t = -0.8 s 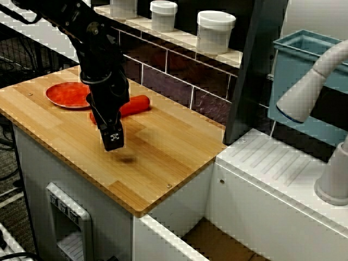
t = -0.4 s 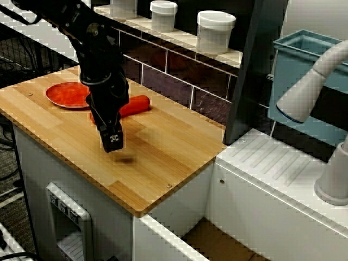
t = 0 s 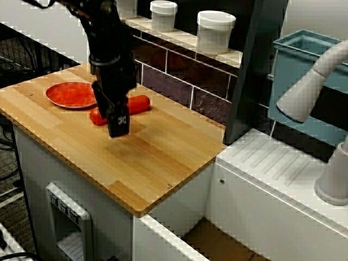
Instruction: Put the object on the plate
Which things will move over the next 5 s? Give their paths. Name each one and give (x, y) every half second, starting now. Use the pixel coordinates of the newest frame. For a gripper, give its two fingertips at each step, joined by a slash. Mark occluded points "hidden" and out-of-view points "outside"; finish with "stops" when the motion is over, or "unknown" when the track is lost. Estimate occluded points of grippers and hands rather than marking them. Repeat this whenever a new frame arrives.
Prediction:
red toy sausage: (120, 110) (120, 110) (120, 110) (120, 110) (120, 110) (122, 111) (120, 109) (106, 86) (86, 68) (70, 59) (70, 67)
black robot gripper: (119, 135)/(104, 117) (120, 118)/(100, 104) (121, 110)/(99, 98) (123, 115)/(102, 103) (125, 120)/(104, 108) (126, 120)/(109, 110) (121, 117)/(108, 108) (107, 94)/(93, 85) (87, 77)/(73, 68) (72, 69)/(58, 59) (71, 77)/(58, 67)

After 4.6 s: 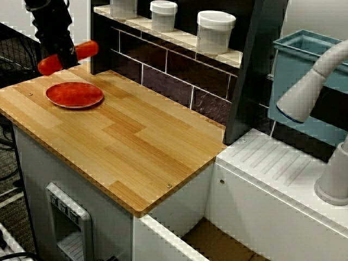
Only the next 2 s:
red toy sausage: (68, 58) (70, 69) (73, 81) (75, 88) (75, 81)
black robot gripper: (70, 67)/(56, 58) (72, 79)/(58, 70) (73, 91)/(60, 81) (75, 98)/(62, 88) (76, 90)/(63, 81)

